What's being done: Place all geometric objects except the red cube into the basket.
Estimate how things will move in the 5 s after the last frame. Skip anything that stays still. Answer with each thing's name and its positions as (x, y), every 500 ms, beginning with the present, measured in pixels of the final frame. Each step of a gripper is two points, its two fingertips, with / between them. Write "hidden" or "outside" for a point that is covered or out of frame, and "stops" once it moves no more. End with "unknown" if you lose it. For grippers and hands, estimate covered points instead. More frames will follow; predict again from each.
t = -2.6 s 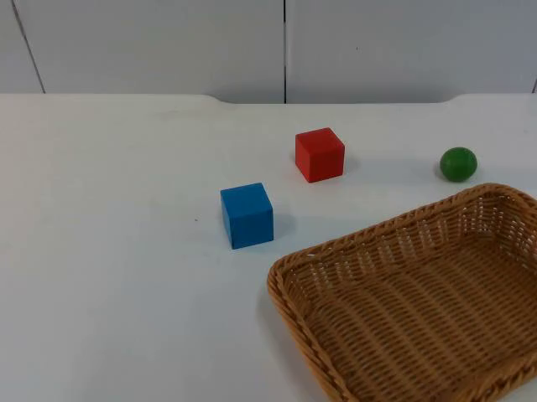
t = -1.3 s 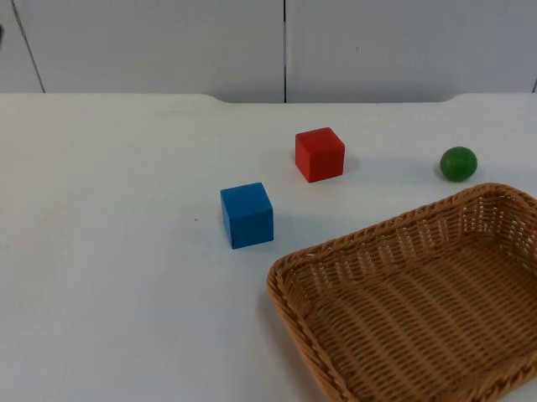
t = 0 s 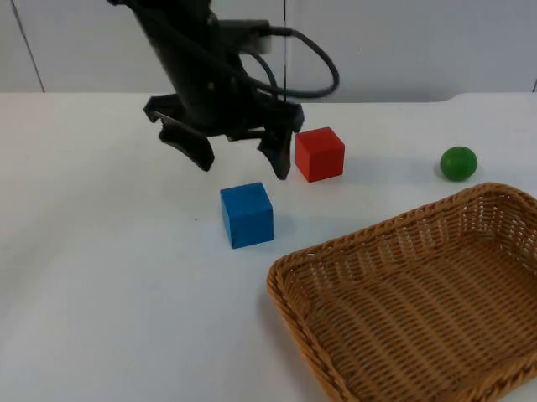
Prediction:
blue cube: (247, 215) (247, 215) (246, 215) (255, 116) (334, 125) (379, 249) (363, 320) (369, 328) stops
left gripper: (207, 170)/(283, 178) (213, 187)/(270, 225) (234, 199)/(263, 224) (236, 96)/(278, 120) (310, 102)/(359, 133) (361, 231)/(404, 268) (348, 305)/(387, 343) (338, 216)/(428, 300) (222, 150)/(312, 204) outside outside

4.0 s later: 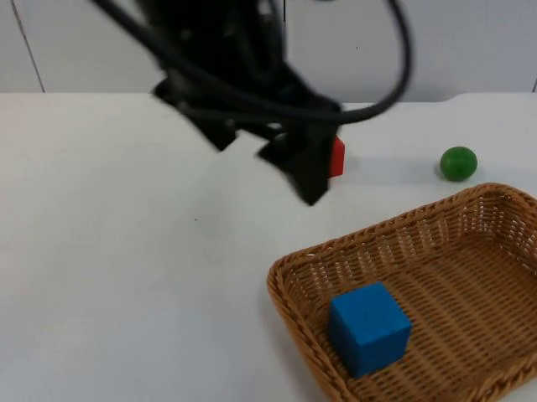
green ball: (458, 164) (458, 164) (458, 164) (458, 164) (458, 164) (458, 164) (458, 164) (458, 164) (475, 127) (504, 73) hidden
right gripper: outside outside outside outside outside (467, 121)/(535, 107) (446, 146)/(518, 133) (424, 171)/(499, 158) (454, 135)/(494, 127) (481, 81)/(524, 72) outside

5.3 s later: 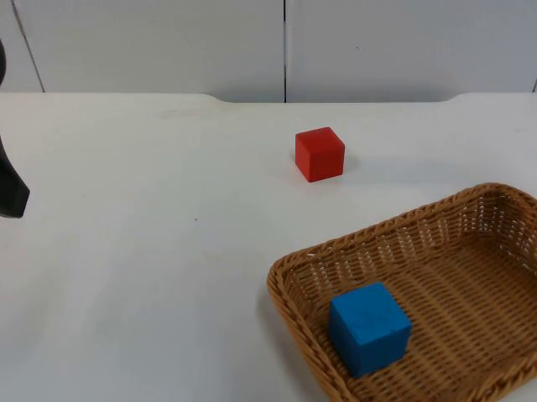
green ball: hidden hidden (477, 307) (486, 332) (490, 343) stops

